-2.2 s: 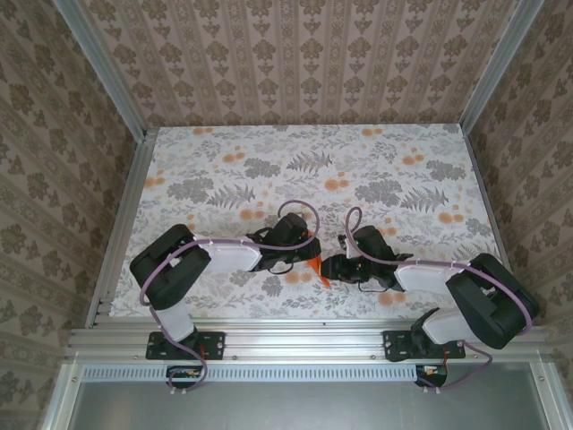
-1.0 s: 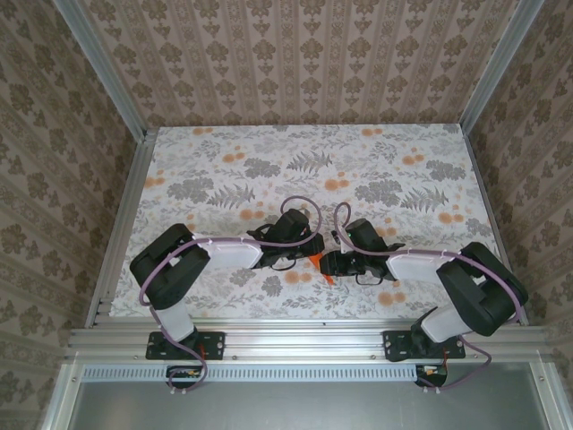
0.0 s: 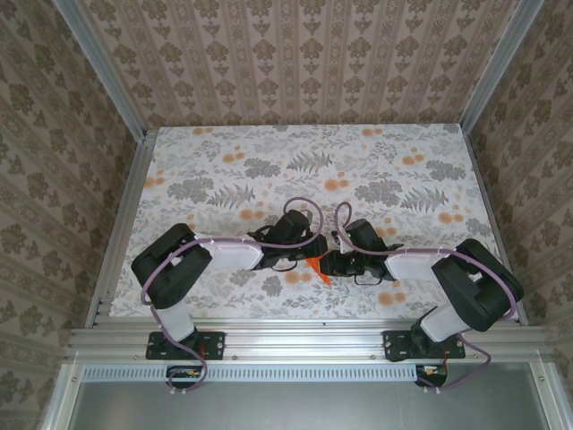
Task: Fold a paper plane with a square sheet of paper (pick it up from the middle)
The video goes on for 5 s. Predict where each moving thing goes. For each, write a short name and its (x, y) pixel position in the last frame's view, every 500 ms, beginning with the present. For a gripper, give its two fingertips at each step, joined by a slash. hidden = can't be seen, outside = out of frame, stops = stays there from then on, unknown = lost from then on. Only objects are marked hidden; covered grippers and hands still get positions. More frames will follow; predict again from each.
robot's right gripper: (318, 268)/(323, 269) (318, 268)/(323, 269) (320, 269)/(323, 269) (320, 269)/(323, 269) (320, 269)/(323, 269) (319, 268)/(323, 269) (319, 267)/(319, 267) (317, 272)/(318, 272) (319, 275)/(319, 275) (323, 280)/(323, 280) (326, 285)/(327, 285)

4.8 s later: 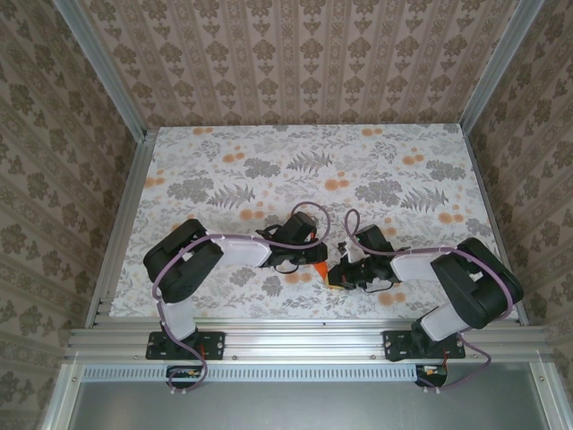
robot's left gripper: (318, 254)/(324, 254) (318, 254)/(324, 253) (318, 251)/(325, 251) (307, 233)/(316, 232) (306, 248)/(314, 248) (305, 246)/(312, 246) (299, 234)/(306, 233) (286, 220)/(294, 218) (297, 219)/(306, 219) (313, 247)/(321, 247) (316, 250)/(322, 250)
robot's right gripper: (325, 284)/(326, 285) (331, 274)/(331, 274) (324, 273)/(324, 274) (321, 273)/(321, 273) (320, 273)/(320, 273) (320, 273)/(320, 273) (320, 273)/(320, 273) (320, 273)/(320, 273) (321, 273)/(321, 273) (322, 274)/(323, 274) (325, 276)/(326, 276)

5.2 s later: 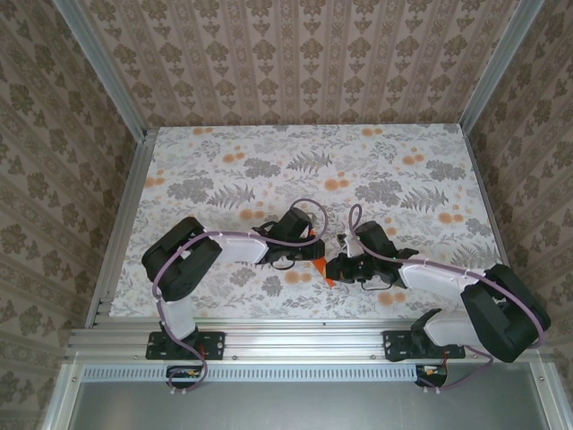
orange paper plane: (316, 252) (316, 252) (314, 252) (313, 254) (312, 256) (312, 256) (312, 256) (312, 255) (313, 253) (321, 243) (323, 239)
robot's left gripper: (315, 251)/(322, 250) (316, 251)/(322, 251) (300, 232)/(320, 230) (295, 253)/(310, 251) (292, 262)/(292, 262) (292, 261)/(292, 261) (291, 262)/(291, 262) (292, 261)/(292, 261) (285, 257)/(294, 255) (261, 253)/(272, 251) (248, 257)/(260, 254)
robot's right gripper: (323, 275)/(324, 275) (325, 286)/(327, 286) (348, 255)/(359, 258) (338, 262)/(350, 266) (323, 262)/(334, 264) (312, 264)/(324, 264) (310, 269)/(321, 268) (312, 270)/(319, 268) (323, 259)/(325, 259) (326, 249)/(328, 249) (324, 252)/(329, 251)

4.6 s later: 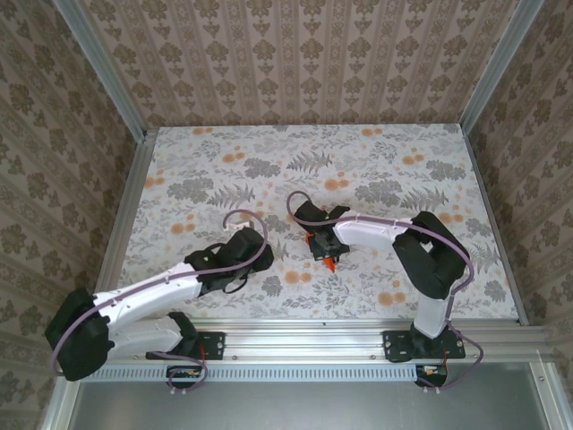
robot's left gripper: (256, 255)/(267, 252) (248, 258)/(259, 254) (246, 257)/(258, 254) (220, 245)/(246, 242) (145, 240)/(179, 225) (144, 232)/(177, 221) (158, 217)/(190, 211) (174, 210)/(205, 209) stops
robot's right gripper: (326, 252)/(329, 251) (323, 252)/(329, 251) (317, 236)/(336, 233) (356, 205)/(394, 202) (393, 222)/(427, 224) (382, 193)/(414, 194) (384, 200)/(415, 200) stops

